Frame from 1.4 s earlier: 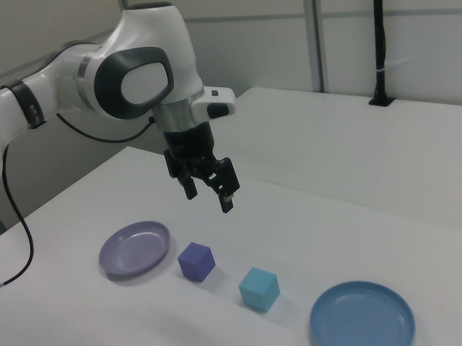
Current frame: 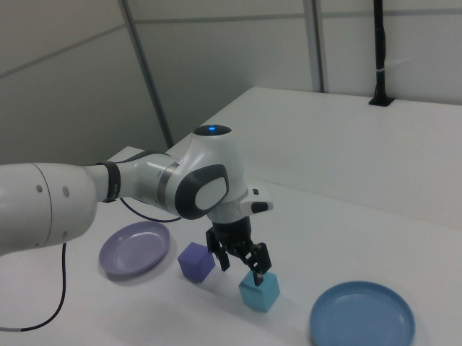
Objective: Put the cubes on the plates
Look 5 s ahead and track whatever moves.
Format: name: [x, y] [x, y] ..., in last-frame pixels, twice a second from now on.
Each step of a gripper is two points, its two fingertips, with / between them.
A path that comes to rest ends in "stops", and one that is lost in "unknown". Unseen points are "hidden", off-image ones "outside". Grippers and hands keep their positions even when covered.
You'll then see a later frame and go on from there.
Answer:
light blue cube: [259, 290] [259, 290] [284, 286] [313, 284] [330, 293] [347, 302] [361, 309] stops
purple cube: [196, 262] [196, 262] [196, 262] [196, 262] [196, 262] [196, 262] [196, 262] [196, 262] [196, 262] [178, 250] [156, 241]
gripper: [258, 283]/[227, 270] [270, 293]/[240, 279] [276, 300]/[256, 290] [334, 301]/[310, 287] [367, 321]/[343, 306] [370, 307]/[335, 286] [252, 259]/[222, 249] [209, 262]/[181, 254] [204, 271]/[179, 263] [189, 264]/[173, 258] [141, 240]/[125, 236]

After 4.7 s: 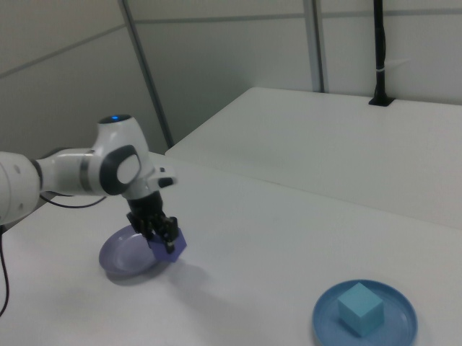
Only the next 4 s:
purple cube: [167, 243] [147, 239] [136, 240] [139, 246] stops
gripper: [169, 251]/[153, 246] [132, 234]/[117, 231] [137, 238]/[112, 234] [148, 205]/[123, 199] [176, 191]/[147, 182] [177, 200]/[149, 189] [194, 218]/[164, 204] stops

